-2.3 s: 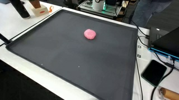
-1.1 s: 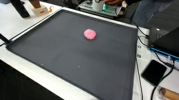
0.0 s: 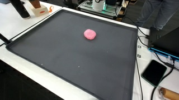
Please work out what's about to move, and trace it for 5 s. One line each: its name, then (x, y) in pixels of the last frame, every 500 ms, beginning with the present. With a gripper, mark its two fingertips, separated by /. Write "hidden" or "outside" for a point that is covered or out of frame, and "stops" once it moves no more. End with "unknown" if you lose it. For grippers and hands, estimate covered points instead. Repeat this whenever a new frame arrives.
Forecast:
thin wooden stick: hidden hidden hidden hidden hidden hidden (79, 17) (81, 21) (81, 23) (78, 27) (78, 29)
gripper: outside outside outside outside outside (74, 6)/(75, 5) (76, 16)/(77, 15) (77, 20)/(78, 19) (77, 21)/(78, 20) (74, 25)/(75, 24) (74, 27)/(75, 26)

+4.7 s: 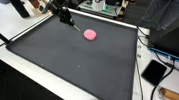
thin wooden stick: (77, 28) (79, 29) (83, 26) (90, 21) (92, 20) (93, 19) (94, 19) (94, 19) (101, 19) (106, 23) (108, 29)
gripper: (74, 26)/(74, 25) (75, 27)/(76, 26) (79, 24)/(80, 23) (86, 18)/(87, 17) (91, 14)/(92, 14) (91, 14)/(93, 14) (93, 14)/(95, 14) (93, 14)/(95, 14) (100, 14)/(102, 15) (108, 19)/(110, 20) (110, 26)/(112, 27)

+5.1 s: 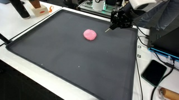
thin wooden stick: (108, 30) (105, 31) (104, 32) (103, 32) (102, 33) (101, 35) (99, 37) (98, 36) (96, 28) (96, 13) (97, 3)
gripper: (110, 27)/(111, 28) (107, 29)/(108, 30) (106, 30)/(107, 31) (105, 31)/(106, 32) (104, 31)/(105, 33) (103, 32)/(104, 33) (101, 36)/(102, 37) (98, 35)/(100, 36) (97, 26)/(99, 27) (95, 7)/(97, 8) outside

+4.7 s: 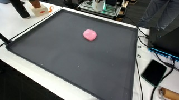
thin wooden stick: (96, 6) (97, 1) (97, 1) (97, 2) (97, 7) (94, 19) (92, 27) (91, 28) (90, 30) (91, 31) (91, 32)
gripper: outside outside outside outside (96, 1)/(98, 1) (93, 16)/(95, 15) (91, 24)/(93, 23) (89, 27)/(91, 27) (89, 28)/(91, 28) (90, 29)/(91, 29) (90, 30)/(92, 29)

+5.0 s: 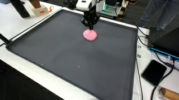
thin wooden stick: (91, 32) (91, 32) (92, 31) (92, 30) (92, 25) (92, 19) (92, 12) (94, 6) (94, 6) (92, 7) (90, 7)
gripper: (90, 30)/(92, 29) (91, 30)/(92, 29) (91, 29)/(92, 29) (91, 27)/(93, 27) (91, 22)/(93, 22) (90, 16)/(92, 15) (91, 7)/(93, 7) (93, 1)/(95, 1) (93, 1)/(95, 1) (94, 2)/(96, 1) (86, 2)/(88, 0)

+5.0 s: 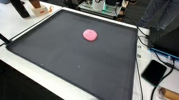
thin wooden stick: (90, 7) (83, 10) (77, 15) (75, 20) (74, 25) (73, 26) (73, 27) (74, 24) (76, 20) (80, 18) (83, 17)
gripper: (86, 2)/(88, 0) (78, 6)/(79, 5) (73, 13)/(74, 11) (71, 18)/(72, 17) (70, 23)/(71, 22) (70, 25)/(71, 24) (70, 25)/(71, 24) (70, 21)/(71, 20) (72, 16)/(73, 15) (76, 15)/(78, 14) (79, 13)/(81, 12)

